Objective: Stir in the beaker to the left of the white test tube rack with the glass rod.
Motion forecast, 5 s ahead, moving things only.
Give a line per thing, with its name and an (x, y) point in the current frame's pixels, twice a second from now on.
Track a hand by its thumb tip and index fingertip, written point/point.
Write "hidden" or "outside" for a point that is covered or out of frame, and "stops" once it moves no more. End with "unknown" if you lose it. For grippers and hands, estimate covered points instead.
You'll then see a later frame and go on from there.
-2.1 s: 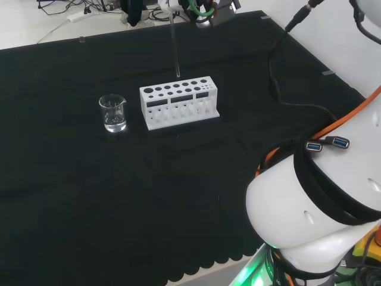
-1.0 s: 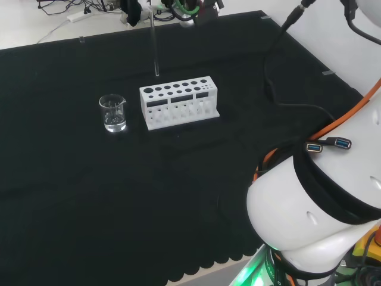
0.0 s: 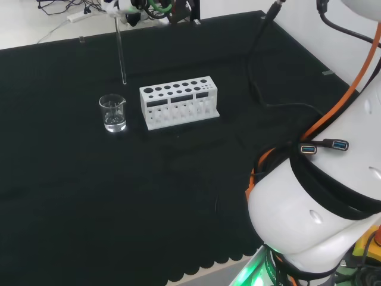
glass stirring rod: (120, 47) (111, 58) (107, 61) (104, 62) (104, 63) (106, 66) (111, 73) (114, 85) (109, 92) (112, 89) (115, 86)
five-fingered robot hand: (117, 12)/(111, 11) (109, 23)/(102, 23) (104, 25)/(98, 25) (101, 27)/(95, 27) (101, 28)/(95, 27) (104, 31)/(97, 31) (108, 38)/(101, 38) (111, 51)/(105, 52) (105, 59)/(99, 60) (109, 56)/(102, 57) (112, 53)/(105, 54)

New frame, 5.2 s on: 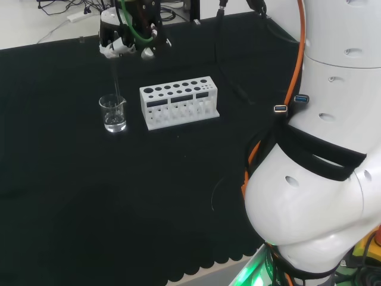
glass stirring rod: (116, 85) (114, 92) (105, 95) (105, 85) (112, 85) (112, 88) (102, 88) (103, 84) (110, 87) (109, 94) (104, 96)
five-fingered robot hand: (113, 51)/(107, 52) (111, 60)/(105, 61) (101, 62)/(95, 64) (101, 51)/(95, 52) (109, 52)/(102, 53) (109, 55)/(102, 56) (98, 54)/(91, 55) (100, 50)/(94, 51) (107, 54)/(100, 55) (105, 62)/(99, 63) (98, 63)/(91, 64)

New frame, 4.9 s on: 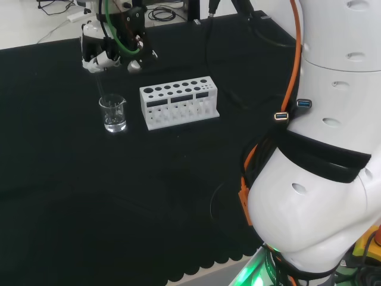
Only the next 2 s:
glass stirring rod: (103, 97) (109, 89) (107, 87) (101, 89) (97, 90)
five-fingered robot hand: (96, 65)/(90, 66) (104, 56)/(97, 57) (101, 53)/(94, 54) (91, 55)/(85, 56) (86, 57)/(79, 58)

